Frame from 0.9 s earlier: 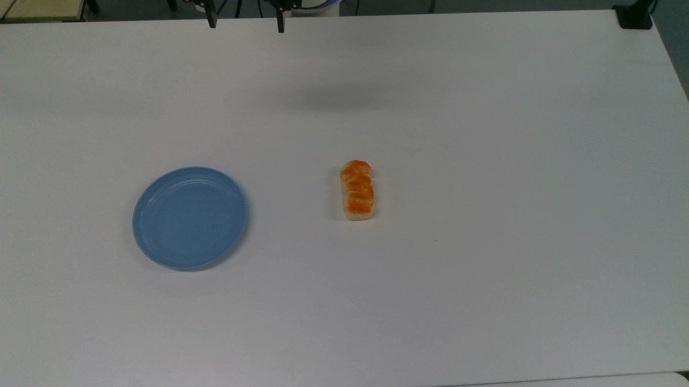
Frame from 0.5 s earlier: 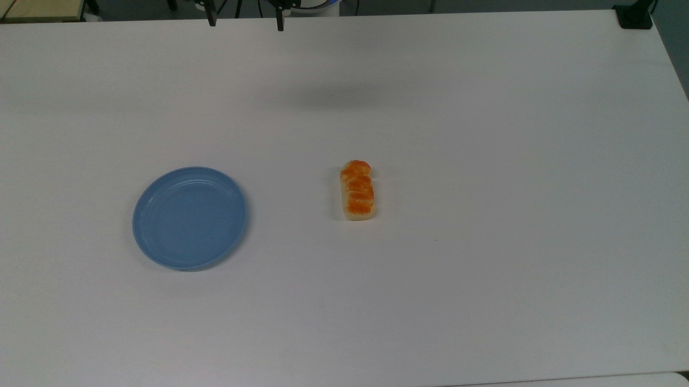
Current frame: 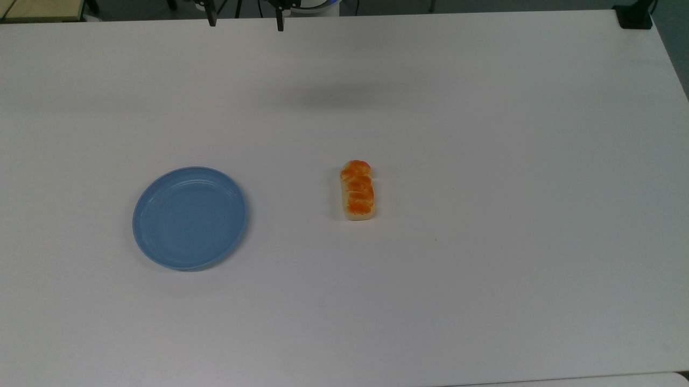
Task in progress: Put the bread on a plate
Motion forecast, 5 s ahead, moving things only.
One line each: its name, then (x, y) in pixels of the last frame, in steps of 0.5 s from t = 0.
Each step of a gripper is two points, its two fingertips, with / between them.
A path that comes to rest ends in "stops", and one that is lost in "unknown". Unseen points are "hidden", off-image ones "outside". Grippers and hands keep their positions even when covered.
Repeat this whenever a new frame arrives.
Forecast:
golden bread roll: (357, 190) (357, 190) (357, 190) (357, 190) (357, 190) (357, 190) (357, 190) (358, 190) (338, 191) (229, 188) (197, 210)
gripper: (218, 22)/(278, 26) (220, 26)/(280, 30) (234, 50)/(292, 53) (264, 91)/(319, 91) (291, 144)/(342, 141) (322, 170)/(371, 169) (339, 183)/(385, 182) (348, 194)/(376, 193) (324, 193)/(351, 193) (216, 188)/(244, 187) (179, 212)/(207, 211)

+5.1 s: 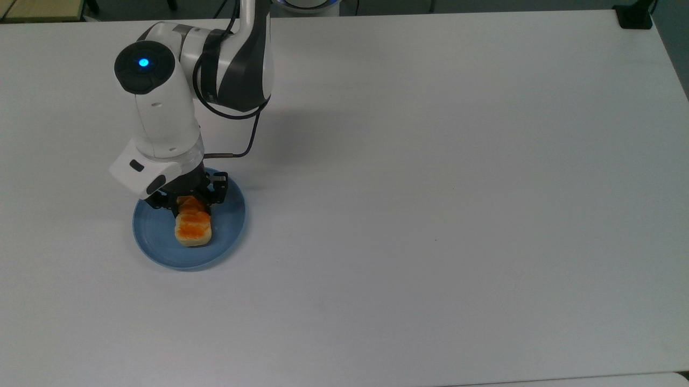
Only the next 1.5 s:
gripper: (181, 215)/(209, 213) (167, 214)/(216, 211) (199, 147)/(256, 149) (221, 41)/(282, 49)

